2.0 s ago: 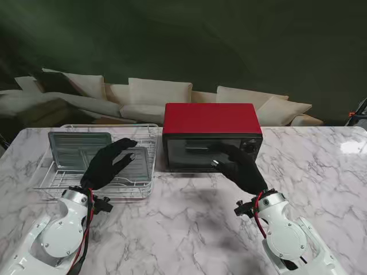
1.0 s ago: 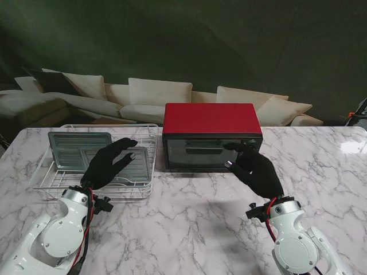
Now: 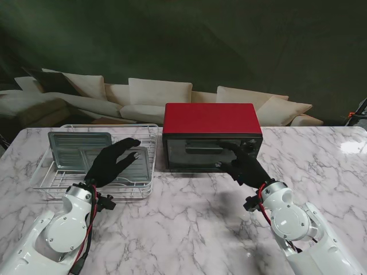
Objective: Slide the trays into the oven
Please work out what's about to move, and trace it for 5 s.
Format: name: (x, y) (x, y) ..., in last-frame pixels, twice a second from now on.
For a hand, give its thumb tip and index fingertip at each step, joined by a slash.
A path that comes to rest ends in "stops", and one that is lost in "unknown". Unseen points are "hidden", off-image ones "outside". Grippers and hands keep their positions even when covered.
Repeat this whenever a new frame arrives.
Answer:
glass oven door: (204, 154) (204, 154) (204, 154) (204, 160) (204, 171) (203, 180) (203, 187) stops
left hand: (138, 154)/(140, 142) (139, 155)/(141, 143) (139, 155)/(142, 143) (138, 154)/(140, 142) (136, 154)/(138, 141) (135, 154)/(137, 141) (134, 153)/(136, 141) (130, 149)/(132, 137) (124, 136)/(125, 126) (117, 141)/(117, 133) (110, 147)/(111, 139)
right hand: (216, 164)/(218, 144) (204, 163)/(207, 144) (206, 161)/(207, 145) (208, 170)/(207, 157) (209, 183)/(207, 174) (213, 179)/(209, 173) (218, 170)/(212, 165) (228, 149)/(222, 139) (228, 151)/(222, 142) stops

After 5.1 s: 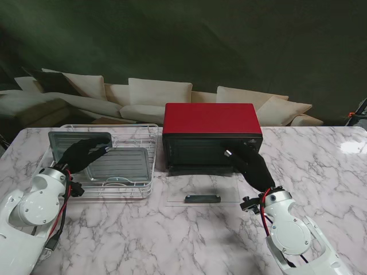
ridged metal tray: (116, 165) (114, 172) (114, 169) (113, 167) (111, 167) (106, 162) (102, 150) (137, 141) (165, 151) (175, 157) (181, 162)
left hand: (109, 148)/(110, 140) (106, 163)/(106, 149) (104, 162)/(106, 150) (102, 161)/(107, 154) (100, 158)/(102, 152) (95, 152)/(96, 145) (87, 140)/(89, 134) (118, 136)/(116, 124) (148, 144)/(147, 131) (159, 149)/(159, 136) (166, 153)/(166, 139)
right hand: (225, 152)/(221, 144) (225, 152)/(221, 144) (225, 152)/(221, 144) (225, 152)/(221, 144) (225, 152)/(221, 144) (225, 153)/(222, 143) (224, 159)/(223, 143) (217, 172)/(225, 144) (214, 170)/(220, 147) (208, 169)/(217, 149) (202, 168)/(214, 150)

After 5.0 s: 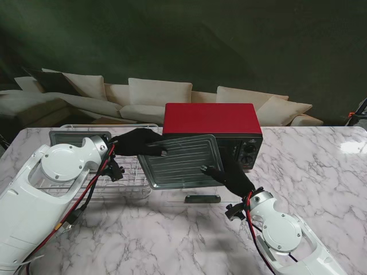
ridged metal tray: (181, 162) (183, 162) (185, 163) (189, 162) (199, 165) (205, 174) (203, 178) (202, 178) (201, 176) (202, 174) (202, 171)
left hand: (166, 153)/(166, 139) (169, 151)/(169, 138) (172, 152)/(171, 137) (175, 137)/(184, 125) (152, 121)/(159, 108) (136, 123)/(142, 113) (134, 126)/(138, 116) (134, 128)/(138, 120) (136, 134)/(140, 125) (137, 136)/(142, 127) (137, 138)/(142, 129)
right hand: (202, 168)/(214, 150) (200, 170)/(205, 162) (202, 171)/(206, 165) (206, 169)/(210, 164) (216, 173)/(219, 169) (220, 183)/(221, 181) (218, 187)/(219, 187) (216, 187)/(217, 188) (215, 184)/(216, 187) (215, 181)/(216, 185) (214, 178)/(215, 182)

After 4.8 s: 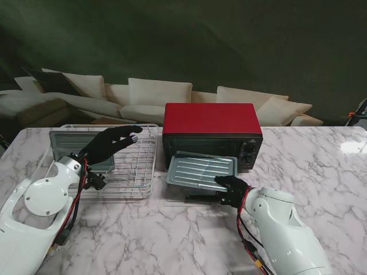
ridged metal tray: (202, 172) (201, 168) (200, 167) (201, 170) (201, 166) (201, 162) (201, 159) stops
right hand: (215, 179)/(216, 183) (212, 176)/(213, 180) (210, 175)/(212, 179) (212, 176)/(213, 180) (213, 173)/(213, 177) (214, 168)/(214, 172) (215, 164)/(214, 168) (216, 160)/(214, 166) (221, 160)/(215, 165) (230, 157)/(217, 167) (237, 154)/(219, 168)

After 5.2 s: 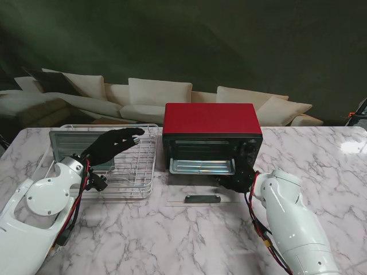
ridged metal tray: (202, 157) (202, 157) (202, 157) (202, 157) (202, 157) (202, 157) (202, 157) (202, 156) (202, 152) (202, 145) (202, 143)
right hand: (238, 154)/(220, 169) (243, 154)/(226, 171) (251, 160)/(240, 173) (272, 163)/(255, 175) (259, 160)/(248, 162) (212, 176)/(211, 167) (191, 193)/(196, 183) (187, 191)/(191, 182) (186, 182)/(190, 174) (186, 172)/(190, 163) (186, 169)/(190, 160)

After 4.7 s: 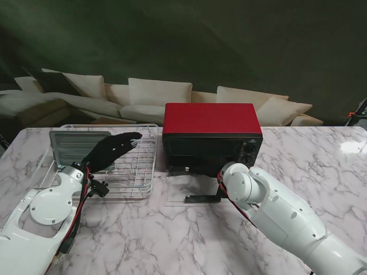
left hand: (136, 143)/(142, 135) (136, 143)/(142, 135) (135, 143)/(141, 135) (132, 143)/(138, 135) (125, 139)/(131, 131) (115, 129)/(119, 122) (104, 122)/(106, 116) (95, 125)/(95, 118) (87, 129)/(92, 119) (85, 129)/(88, 119) (85, 135)/(83, 125)
right hand: (186, 169)/(190, 160) (187, 168)/(190, 159) (189, 171)/(190, 160) (194, 178)/(195, 166) (204, 178)/(207, 166) (215, 165)/(222, 154) (223, 158)/(231, 147) (225, 158)/(233, 147) (227, 157)/(234, 147) stops

